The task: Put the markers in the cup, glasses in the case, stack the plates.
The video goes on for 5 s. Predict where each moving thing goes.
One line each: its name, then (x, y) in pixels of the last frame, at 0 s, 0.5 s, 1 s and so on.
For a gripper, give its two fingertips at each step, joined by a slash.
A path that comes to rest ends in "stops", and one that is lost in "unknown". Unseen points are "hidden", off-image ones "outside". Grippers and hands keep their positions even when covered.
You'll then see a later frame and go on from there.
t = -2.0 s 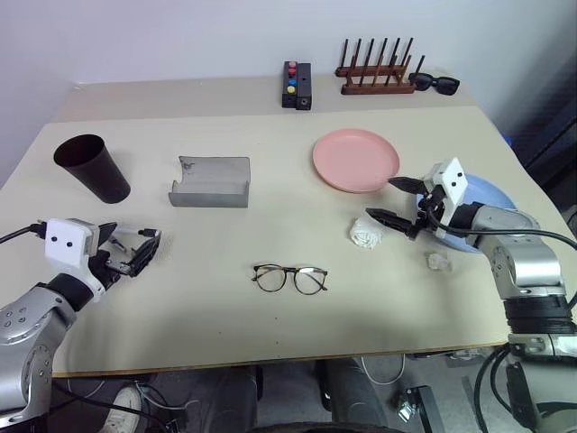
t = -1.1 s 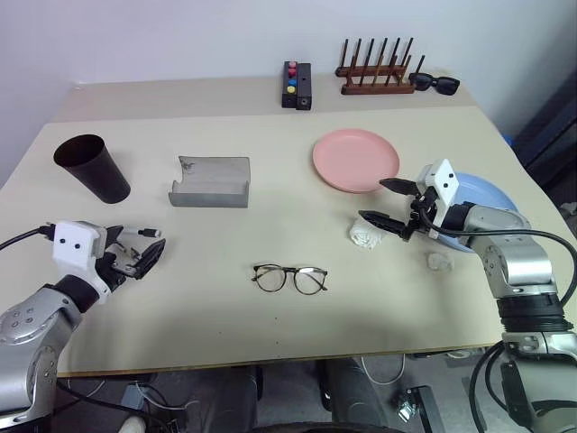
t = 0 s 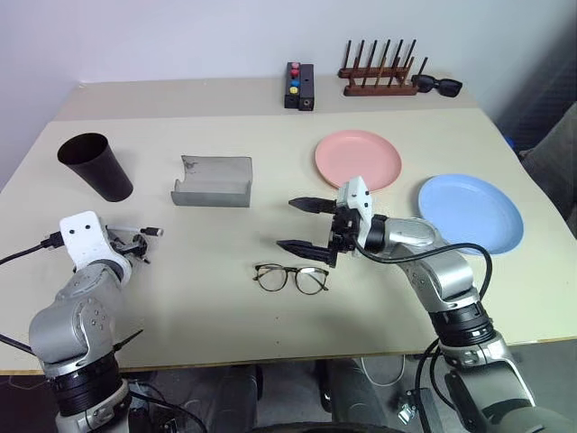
dark grey pen: (123, 246) (123, 246) (109, 258) (58, 174) (17, 96) (32, 92) (42, 104) hidden hidden (104, 162) (104, 162)
left gripper: (101, 236)/(139, 236) (101, 244)/(120, 237) (99, 253)/(106, 254) (53, 169)/(60, 172) (13, 92)/(20, 93) (31, 93)/(38, 91) (40, 106)/(47, 103) (23, 117)/(68, 102) (10, 114)/(59, 98) (76, 205)/(111, 185) (113, 233)/(126, 222)
right gripper: (288, 202)/(276, 243) (273, 207)/(262, 250) (275, 207)/(262, 249) (259, 185)/(240, 224) (243, 167)/(216, 202) (240, 168)/(214, 203) (240, 168)/(215, 203) (239, 168)/(213, 204) (241, 169)/(215, 205) (242, 172)/(218, 208) (241, 174)/(217, 210)

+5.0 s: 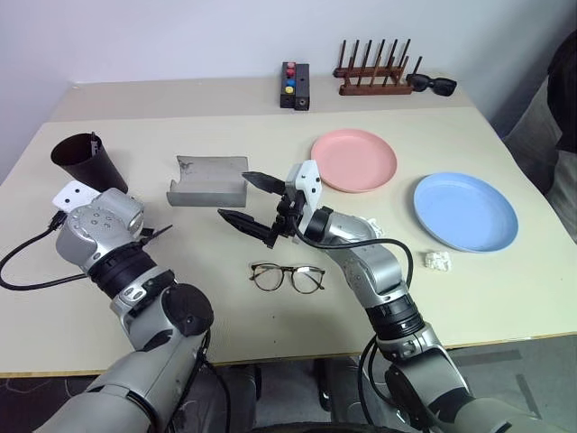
white marker with black cap: hidden hidden hidden (41, 99) (57, 119) hidden (95, 170) stops
grey glasses case: (212, 182) (212, 182) (212, 182) (212, 182) (212, 182) (212, 182) (212, 182) (212, 182) (221, 190) (239, 224) (243, 231)
left gripper: (113, 233)/(126, 222) (108, 224)/(114, 218) (0, 43)/(4, 40) (32, 88)/(39, 85) (44, 113)/(59, 107) (54, 129)/(98, 120) (162, 141)/(194, 163) (189, 181)/(210, 206) (214, 212)/(219, 220) (228, 252)/(230, 256) (231, 227)/(234, 250)
right gripper: (241, 174)/(217, 210) (242, 174)/(216, 211) (239, 175)/(215, 213) (242, 164)/(215, 201) (243, 162)/(216, 198) (247, 165)/(222, 202) (267, 179)/(248, 219) (281, 200)/(266, 242) (293, 205)/(277, 246) (304, 216)/(290, 259) (322, 221)/(308, 263)

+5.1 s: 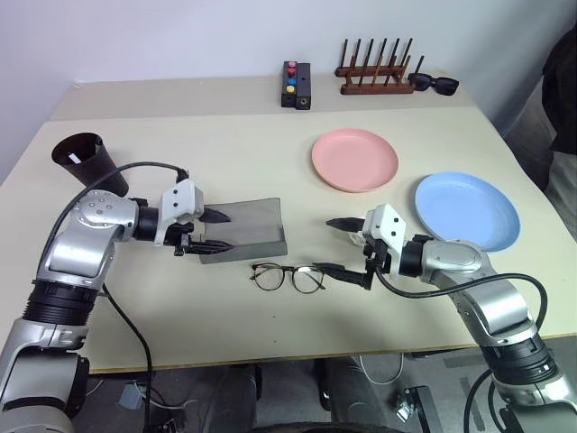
grey glasses case: (243, 231) (244, 231) (245, 231) (247, 231) (247, 231) (247, 231) (247, 231) (247, 232) (246, 239) (248, 241) (249, 244)
round-framed eyeglasses: (290, 278) (290, 277) (289, 276) (288, 274) (252, 226) (240, 235) (248, 238) (249, 238) (247, 238) hidden hidden
left gripper: (231, 219)/(234, 246) (255, 234)/(257, 256) (273, 253)/(275, 266) (292, 272)/(293, 277) (258, 224)/(258, 229) (247, 226)/(248, 237) (248, 210)/(250, 226) (228, 185)/(229, 188) (239, 210)/(239, 214) (252, 218)/(252, 222) (264, 227)/(265, 230)
right gripper: (325, 222)/(312, 263) (332, 225)/(315, 266) (339, 224)/(322, 264) (345, 224)/(329, 262) (350, 222)/(333, 262) (340, 226)/(324, 265) (336, 227)/(320, 266) (329, 227)/(313, 266) (331, 223)/(315, 259) (342, 202)/(330, 226) (352, 181)/(346, 193)

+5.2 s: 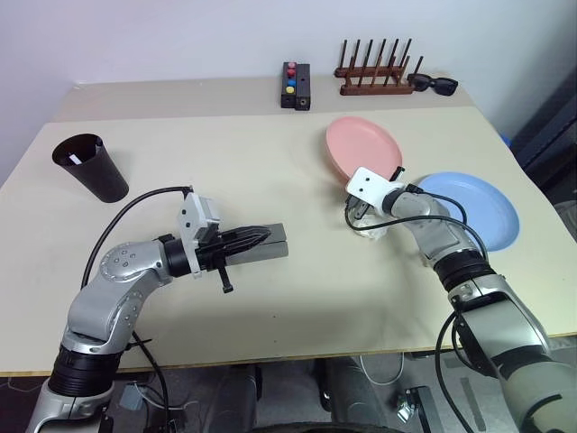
pink plate: (364, 153) (400, 170) (444, 195) (480, 215) stops
large crumpled white tissue: (371, 226) (374, 228) (378, 230) (381, 231) (385, 222) (438, 211) (479, 214) (483, 218) hidden hidden hidden
small crumpled white tissue: (440, 262) (442, 263) (444, 264) (446, 265) (446, 265) (446, 265) (446, 265) (446, 265) (447, 228) (460, 198) (448, 200)
left gripper: (270, 230)/(270, 234) (282, 230)/(282, 233) (294, 230)/(295, 234) (303, 232)/(304, 235) (303, 233)/(303, 236) (315, 231)/(315, 234) (320, 232)/(321, 235) (318, 236)/(318, 239) (315, 234)/(315, 237) (310, 228)/(310, 231) (307, 221)/(307, 224)
right gripper: (356, 172)/(352, 180) (376, 182)/(367, 195) (400, 194)/(385, 214) (407, 210)/(389, 234) (388, 218)/(377, 231) (438, 212)/(431, 217) (472, 221)/(452, 237) (457, 250)/(441, 264) (448, 228)/(441, 234) (467, 193)/(454, 202) (466, 183)/(441, 201)

